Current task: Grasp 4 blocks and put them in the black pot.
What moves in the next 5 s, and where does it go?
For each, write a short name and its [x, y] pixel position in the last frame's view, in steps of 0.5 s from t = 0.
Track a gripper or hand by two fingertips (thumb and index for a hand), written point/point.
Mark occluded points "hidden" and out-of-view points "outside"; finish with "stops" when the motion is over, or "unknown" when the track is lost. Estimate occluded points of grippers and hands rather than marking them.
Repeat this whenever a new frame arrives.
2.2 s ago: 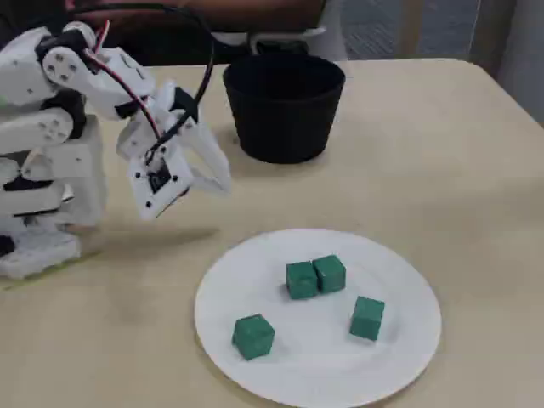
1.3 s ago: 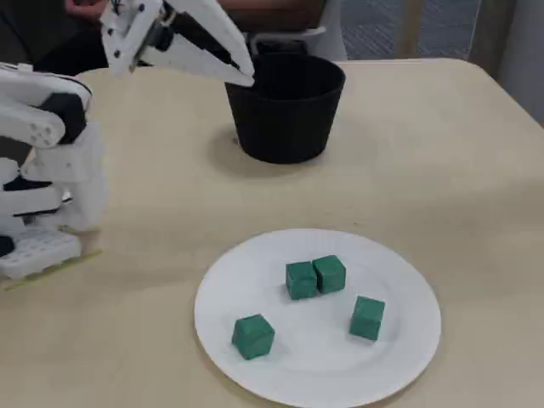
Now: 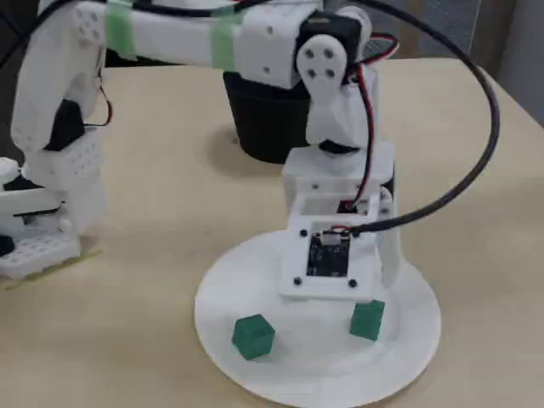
green cube: [367, 319] hidden hidden hidden [340, 5] [269, 48] hidden hidden hidden hidden hidden
white robot gripper: [342, 287]/[388, 286] [350, 314]/[398, 313] [353, 323]/[381, 326] [394, 275]/[425, 279] [330, 22]/[350, 3] [262, 64]/[280, 43] [283, 76]/[294, 63] [318, 211]/[328, 212] [241, 296]/[249, 300] [237, 305]/[261, 325] [233, 314]/[274, 350]
person's hand: outside outside [68, 2]/[66, 8] [68, 2]/[68, 10] [78, 4]/[80, 17] [68, 2]/[71, 12] [66, 3]/[75, 17] [72, 4]/[83, 24] outside outside outside

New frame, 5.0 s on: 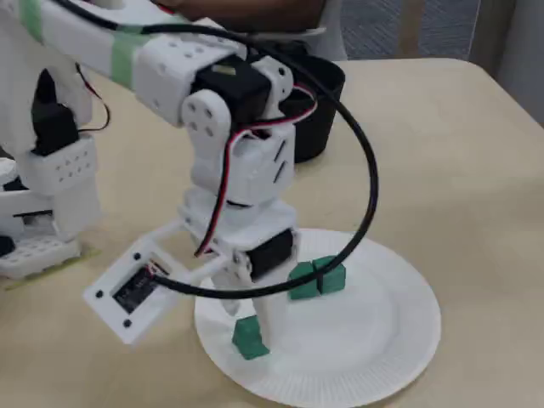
green cube: [253, 337] [254, 337] [306, 322] [379, 109] [321, 57] [286, 74] hidden hidden hidden hidden hidden
white robot gripper: [233, 314]/[274, 350] [241, 323]/[274, 354] [290, 310]/[326, 333] [365, 118]/[395, 106] [310, 71]/[330, 48] [276, 75]/[293, 51] [282, 86]/[292, 72] [286, 123]/[291, 120] [286, 180]/[291, 181] [286, 237]/[290, 242] [290, 263]/[301, 278]
person's hand: outside outside outside [70, 7]/[87, 29] [71, 7]/[89, 30] [79, 10]/[95, 34] [85, 13]/[100, 37] outside outside outside outside

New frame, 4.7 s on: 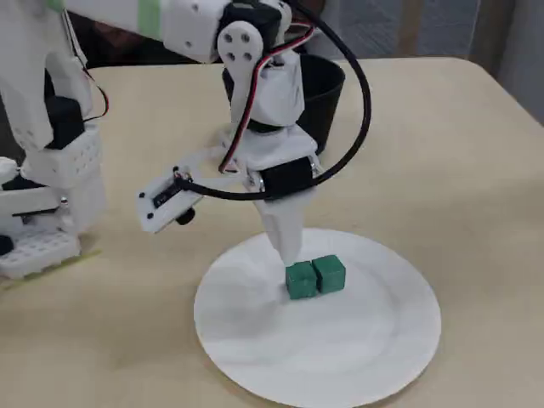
green cube: [301, 280] [301, 280] [311, 282] [320, 251] [337, 148] [322, 46] [280, 25] [282, 49] [291, 51] hidden hidden
green cube: [330, 274] [330, 274] [338, 274] [345, 277] stops
white robot gripper: [286, 259]/[290, 266] [293, 266]/[309, 286] [307, 267]/[327, 292] [315, 236]/[341, 259] [328, 148]/[355, 146] [313, 60]/[333, 35] [272, 38]/[287, 15] [272, 62]/[291, 41] [282, 65]/[302, 43] [282, 66]/[305, 39] [312, 100]/[326, 85]

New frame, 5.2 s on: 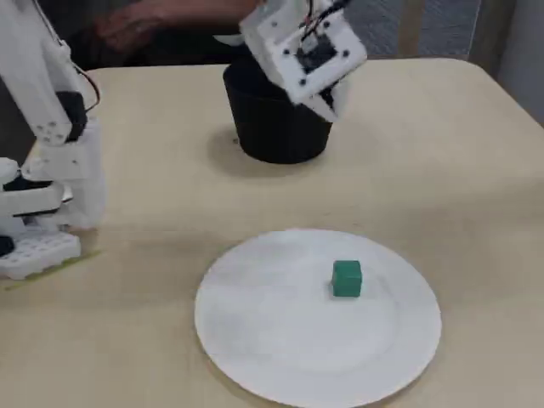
green cube: [347, 279] [347, 279] [347, 279] [347, 279] hidden hidden [355, 157] [337, 61] hidden hidden hidden
white robot gripper: [333, 122]/[339, 116] [313, 226]/[320, 221] [323, 257]/[353, 247] [332, 283]/[378, 272] [338, 288]/[374, 281] [348, 269]/[379, 259] [347, 178]/[378, 160] [314, 67]/[335, 46] [284, 50]/[300, 31] [285, 74]/[305, 55] [286, 75]/[304, 58]

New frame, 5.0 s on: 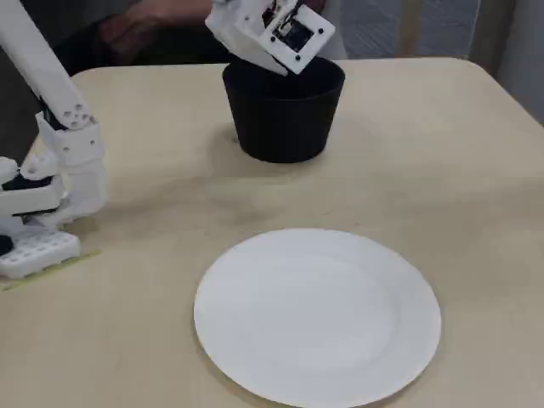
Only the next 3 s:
white robot gripper: [286, 75]/[304, 58] [300, 84]/[303, 76] [288, 99]/[289, 91] [268, 144]/[269, 137] [259, 176]/[260, 169] stops
person's hand: [100, 30]/[117, 54] [97, 47]/[114, 64] [95, 55]/[110, 66] outside outside outside outside

